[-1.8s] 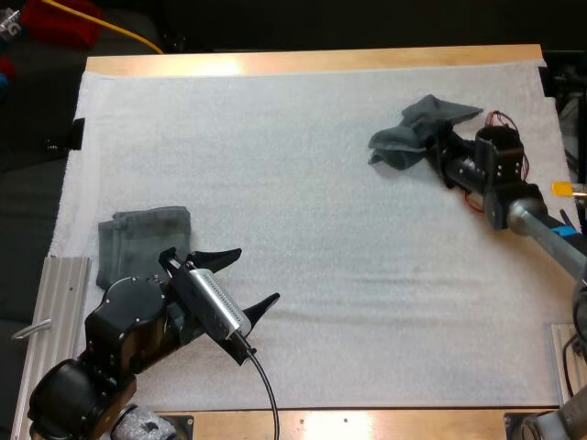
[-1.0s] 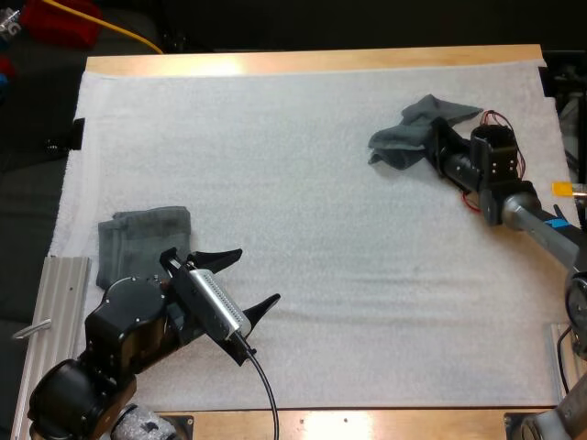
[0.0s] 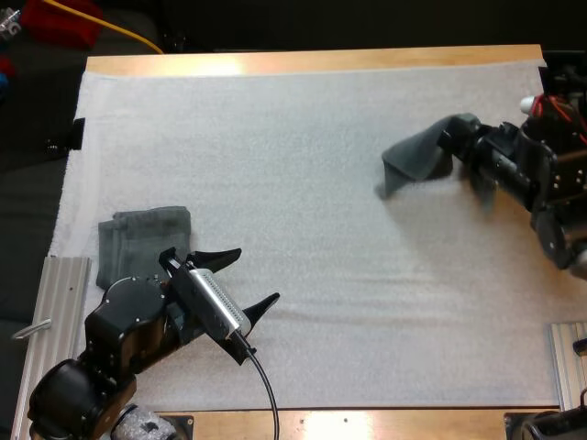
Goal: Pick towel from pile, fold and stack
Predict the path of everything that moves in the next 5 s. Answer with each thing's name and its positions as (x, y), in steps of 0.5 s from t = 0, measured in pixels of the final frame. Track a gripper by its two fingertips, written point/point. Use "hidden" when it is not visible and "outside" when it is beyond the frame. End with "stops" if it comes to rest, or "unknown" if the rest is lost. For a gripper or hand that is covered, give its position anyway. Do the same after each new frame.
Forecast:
dark gray towel: (438, 158) (409, 182) (380, 206) (356, 230) (340, 256) (330, 274) (323, 286) (320, 291) stops
robot's left gripper: (241, 258)/(276, 293) (241, 258)/(276, 293) (241, 259)/(277, 292) (241, 259)/(277, 292) (241, 259)/(277, 292) (241, 259)/(277, 292) (241, 259)/(277, 292) (241, 259)/(277, 292) (236, 278)/(272, 308) (234, 285)/(270, 314) (234, 285)/(269, 315)
robot's right gripper: (458, 123)/(459, 122) (396, 173)/(396, 173) (381, 149)/(382, 149) (344, 233)/(345, 233) (322, 295)/(322, 294) (289, 344)/(303, 329) (297, 376)/(318, 348) (328, 358)/(358, 332) (367, 332)/(403, 313) (359, 340)/(391, 329) (349, 337)/(379, 333)

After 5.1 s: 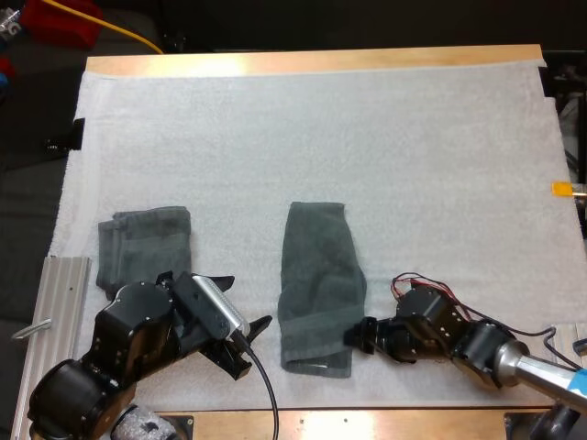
dark gray towel: (320, 291) (320, 291) (319, 290) (320, 288) (326, 290) (329, 291) (327, 289) (340, 263) (351, 227) (324, 197) (323, 181)
robot's right gripper: (351, 338)/(380, 335) (343, 330)/(371, 331) (353, 324)/(355, 324) (340, 305)/(341, 305) (372, 328)/(375, 328) (374, 326)/(385, 326) (366, 305)/(368, 305) (339, 238)/(340, 238) (362, 172)/(364, 172) (323, 132)/(325, 131) (340, 151)/(342, 150)

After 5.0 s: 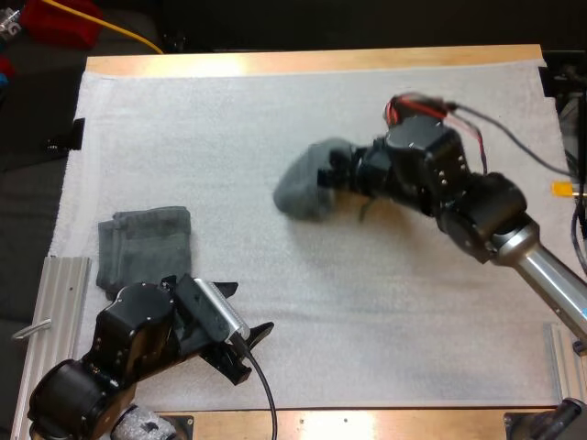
dark gray towel: (323, 181) (351, 203) (368, 224) (373, 232) (373, 233) (373, 235) (372, 237) (371, 238) (370, 241) (365, 242) (354, 248)
robot's left gripper: (237, 292)/(271, 322) (237, 292)/(271, 322) (238, 292)/(271, 322) (266, 266)/(299, 291) (296, 259)/(327, 278) (311, 250)/(341, 266) (337, 257)/(363, 267) (345, 286)/(368, 289) (337, 291)/(357, 292) (329, 300)/(330, 300) (310, 275)/(311, 276)
robot's right gripper: (340, 151)/(342, 150) (407, 181)/(409, 180) (444, 249)/(446, 248) (462, 268)/(463, 267) (461, 267)/(463, 267) (460, 264)/(462, 264) (458, 262)/(460, 261) (455, 256)/(457, 256) (454, 256)/(456, 255) (443, 260)/(445, 260) (432, 236)/(434, 235)

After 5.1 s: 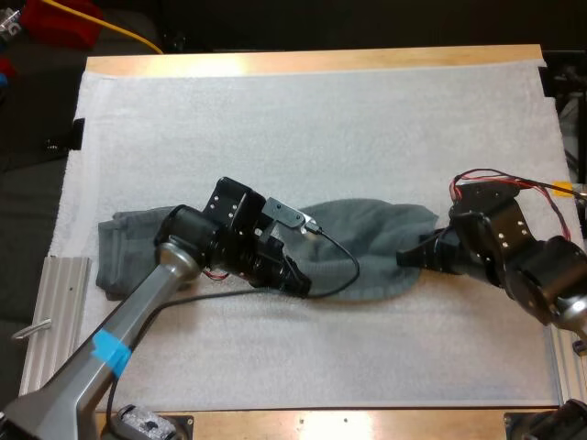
dark gray towel: (351, 249) (354, 302) (360, 352) (354, 349) (354, 330) (356, 303) (355, 284) (352, 273) (350, 265) stops
robot's left gripper: (311, 279)/(312, 280) (306, 320)/(307, 321) (283, 361)/(283, 361) (277, 355)/(278, 355) (293, 321)/(293, 321) (292, 274)/(293, 274) (297, 237)/(297, 237) (296, 219)/(296, 218) (279, 213)/(290, 200) (288, 197)/(301, 169) (294, 192)/(301, 161)
robot's right gripper: (428, 237)/(430, 236) (435, 284)/(437, 283) (435, 335)/(437, 334) (427, 333)/(429, 332) (415, 287)/(417, 286) (404, 248)/(406, 248) (403, 218)/(405, 219) (392, 197)/(394, 197) (390, 186)/(394, 189) (375, 154)/(399, 169) (378, 178)/(407, 180)

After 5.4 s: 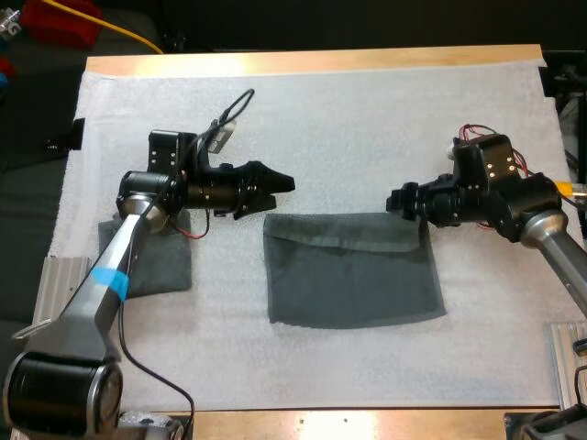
dark gray towel: (351, 269) (351, 269) (351, 269) (351, 269) (351, 269) (351, 269) (351, 266) (351, 266) (351, 264) (351, 253) (350, 250)
robot's left gripper: (280, 199)/(294, 176) (252, 219)/(284, 216) (252, 239)/(289, 249) (253, 242)/(290, 253) (250, 247)/(288, 258) (248, 253)/(286, 263) stops
robot's right gripper: (394, 207)/(425, 201) (400, 229)/(406, 227) (384, 252)/(385, 252) (382, 260)/(383, 259) (366, 263)/(366, 263) (364, 253)/(365, 253) (369, 222)/(370, 222) (356, 237)/(356, 236) (342, 242)/(342, 242) (349, 178)/(352, 177) (341, 171)/(378, 156)

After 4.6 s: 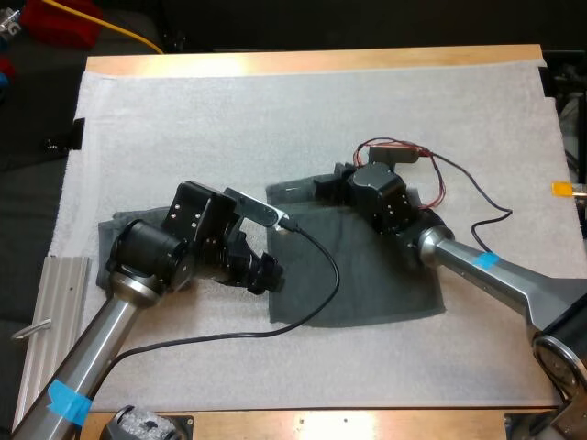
robot's left gripper: (248, 253)/(285, 264) (245, 261)/(282, 271) (219, 283)/(258, 296) (199, 328)/(238, 338) (201, 336)/(241, 348) (205, 339)/(244, 351) (205, 339)/(244, 351) (205, 339)/(244, 351) (229, 319)/(266, 324) (253, 304)/(289, 303) (265, 301)/(301, 297)
robot's right gripper: (342, 166)/(351, 164) (351, 179)/(390, 163) (409, 251)/(450, 232) (473, 313)/(521, 297) (465, 320)/(510, 306) (434, 319)/(471, 320) (421, 300)/(451, 308) (427, 302)/(446, 307) (439, 309)/(440, 309) stops

